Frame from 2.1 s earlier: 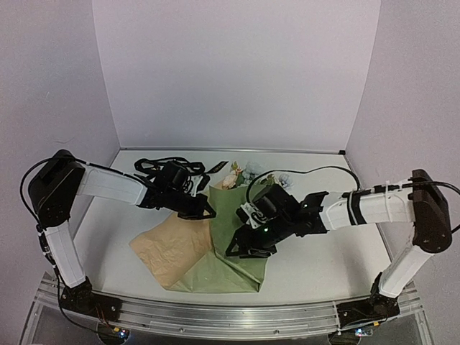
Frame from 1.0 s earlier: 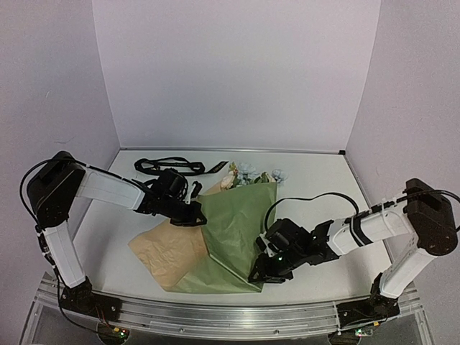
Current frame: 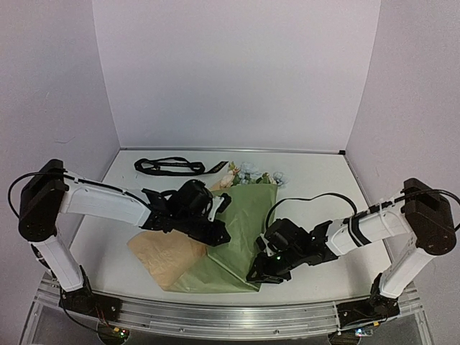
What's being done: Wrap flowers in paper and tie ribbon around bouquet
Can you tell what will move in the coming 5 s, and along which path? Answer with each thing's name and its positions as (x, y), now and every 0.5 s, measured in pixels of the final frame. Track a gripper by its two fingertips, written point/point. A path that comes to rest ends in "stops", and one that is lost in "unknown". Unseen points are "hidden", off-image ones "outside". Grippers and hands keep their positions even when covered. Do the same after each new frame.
green and tan wrapping paper: (211, 243) (211, 243) (211, 242) (212, 241) (212, 241) (210, 227) stops
robot's left gripper: (227, 239)/(229, 240) (223, 259)/(224, 259) (225, 258)/(225, 258) (225, 258)/(225, 258) (224, 256)/(224, 256) (211, 244)/(212, 244) (205, 236)/(207, 236) (190, 271)/(191, 271) (178, 267)/(180, 267) (148, 270)/(156, 268) (152, 268)/(163, 263)
robot's right gripper: (248, 279)/(256, 280) (246, 272)/(254, 275) (242, 251)/(248, 256) (256, 234)/(261, 240) (259, 214)/(263, 220) (244, 238)/(251, 240) (221, 257)/(226, 258) (212, 260)/(216, 261) (212, 267)/(217, 267) stops

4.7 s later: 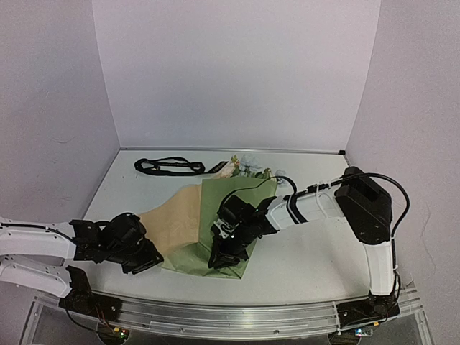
green and tan wrapping paper: (211, 225) (211, 225) (211, 225) (211, 224) (211, 222) (221, 219) (226, 217) (230, 215) (232, 217) stops
robot's left gripper: (151, 265)/(162, 259) (154, 269)/(163, 264) (152, 270)/(161, 263) (156, 265)/(158, 264) (158, 252)/(158, 252) (174, 236)/(175, 236) (197, 233)/(197, 233) (210, 237)/(210, 237) (227, 241)/(228, 241) (238, 245)/(238, 246) (239, 248)/(239, 248)
robot's right gripper: (210, 266)/(214, 267) (210, 266)/(214, 267) (209, 266)/(214, 267) (209, 266)/(214, 267) (203, 264)/(208, 265) (203, 265)/(207, 266) (202, 265)/(207, 266) (203, 257)/(207, 259) (241, 268)/(248, 270) (257, 230)/(273, 237) (250, 215)/(259, 221)

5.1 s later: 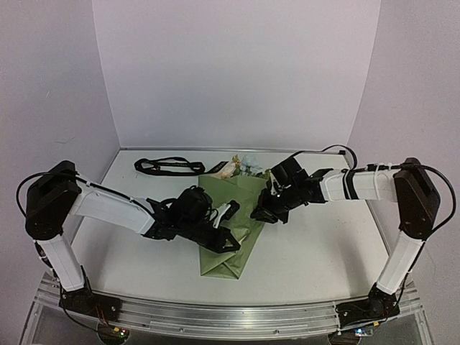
robot's left gripper: (239, 247)/(239, 247) (226, 231)/(230, 232) (220, 252)/(221, 252) (223, 261)/(224, 261) (223, 261)/(224, 261) (220, 261)/(222, 261) (214, 249)/(216, 248) (208, 225)/(210, 224) (202, 199)/(204, 197) (196, 183)/(198, 181) (184, 170)/(189, 167)
robot's right gripper: (252, 216)/(255, 217) (256, 218)/(256, 218) (258, 225)/(259, 225) (257, 224)/(265, 227) (236, 248)/(241, 249) (238, 256)/(242, 258) (239, 257)/(243, 259) (241, 261)/(245, 262) (241, 262)/(245, 263) (242, 263)/(246, 264) (238, 243)/(246, 246)

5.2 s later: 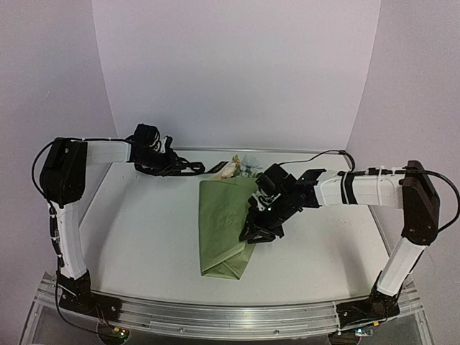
black printed ribbon: (177, 167) (177, 167) (177, 167) (179, 167) (170, 137) (196, 154) (213, 198) (217, 217) (215, 222) (217, 226) (221, 229)
robot's left gripper: (181, 170)/(186, 167) (169, 171)/(178, 167) (139, 172)/(150, 165) (145, 170)/(147, 169) (151, 128)/(151, 128) (217, 130)/(217, 130) (234, 166)/(234, 166) (238, 175)/(238, 174) (242, 177)/(242, 177) (243, 178)/(243, 178) (240, 184)/(244, 181)
robot's right gripper: (241, 239)/(248, 242) (254, 242)/(268, 244) (274, 245)/(293, 242) (279, 247)/(298, 243) (286, 244)/(305, 239) (293, 235)/(313, 229) (282, 231)/(300, 224) (243, 217)/(257, 207) (229, 218)/(243, 206) (230, 216)/(235, 210) (243, 215)/(243, 215)

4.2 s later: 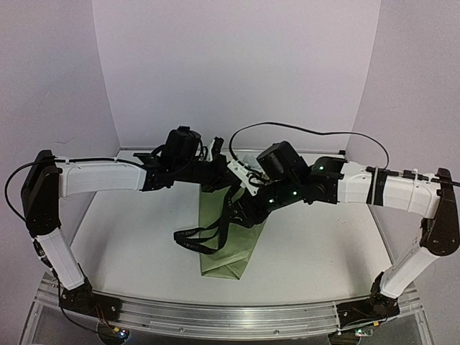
black printed ribbon: (214, 224) (218, 227) (222, 230) (226, 233) (229, 234) (230, 234) (229, 222) (211, 224) (224, 239) (225, 249) (223, 253)
robot's left gripper: (243, 178)/(243, 178) (243, 179)/(243, 179) (232, 188)/(244, 182) (213, 215)/(226, 214) (239, 243)/(253, 250) (242, 250)/(247, 253) (195, 193)/(196, 193) (114, 148)/(114, 148) (91, 172)/(91, 172) (86, 216)/(93, 212) (94, 223)/(111, 209)
robot's right gripper: (226, 219)/(239, 207) (234, 214)/(235, 213) (258, 211)/(258, 211) (292, 210)/(292, 210) (297, 212)/(298, 212) (301, 214)/(301, 214) (309, 209)/(309, 209) (343, 186)/(343, 186) (389, 187)/(389, 187) (393, 211)/(393, 211) (397, 223)/(397, 223)

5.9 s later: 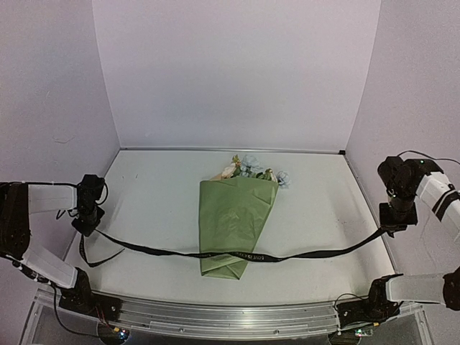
black printed ribbon: (222, 254) (222, 230) (234, 251) (230, 254) (228, 254) (227, 254) (226, 258) (224, 277) stops
robot's left gripper: (89, 226)/(89, 226) (73, 190)/(73, 189) (94, 234)/(97, 232) (89, 231)/(106, 214) (134, 209)/(149, 201) (187, 229)/(197, 228) (199, 248)/(206, 249) (196, 266)/(203, 267) (186, 260)/(201, 261) (185, 238)/(201, 236) (198, 232)/(209, 228)
robot's right gripper: (393, 230)/(393, 230) (399, 224)/(399, 224) (408, 232)/(408, 232) (391, 224)/(409, 227) (347, 226)/(365, 229) (283, 241)/(298, 241) (263, 253)/(277, 252) (267, 270)/(281, 267) (265, 267)/(283, 263) (248, 238)/(271, 243) (246, 230)/(262, 238)

